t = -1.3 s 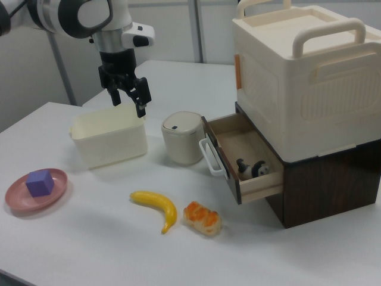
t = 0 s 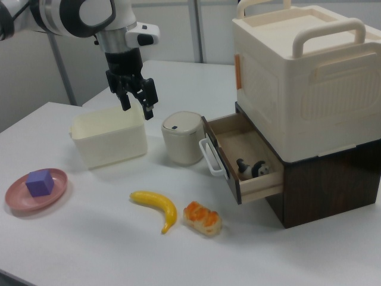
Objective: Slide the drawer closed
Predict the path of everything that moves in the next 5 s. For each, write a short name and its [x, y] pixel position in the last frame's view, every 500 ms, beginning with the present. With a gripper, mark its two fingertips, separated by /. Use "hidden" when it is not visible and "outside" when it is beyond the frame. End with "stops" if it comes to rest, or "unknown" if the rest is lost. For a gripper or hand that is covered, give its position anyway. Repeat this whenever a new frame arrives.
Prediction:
dark wooden drawer with white handle: [252, 152] [252, 152] [252, 152] [252, 152] [252, 152] [258, 151] [265, 149] [275, 147] [287, 145] [295, 143] [296, 142]
gripper: [151, 119]/[130, 111] [148, 121]/[135, 116] [138, 128]/[138, 128] [157, 146]/[157, 146] [180, 169]/[180, 169] [206, 189]/[206, 189] [221, 188]/[221, 188] [238, 184]/[238, 183] [255, 174]/[255, 174] [257, 174]/[257, 173] [251, 163]/[250, 162]

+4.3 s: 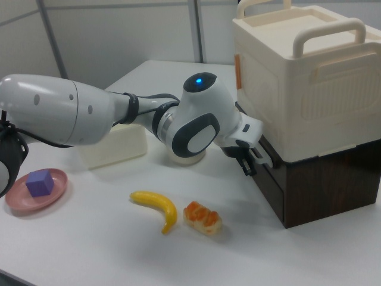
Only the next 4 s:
gripper: [256, 174]/[256, 174] [256, 170]/[256, 170] [215, 152]/[215, 152] [162, 137]/[162, 137] [137, 124]/[136, 124] [144, 117]/[133, 112] [148, 100]/[125, 91] [153, 107]/[131, 98] [152, 115]/[127, 107]

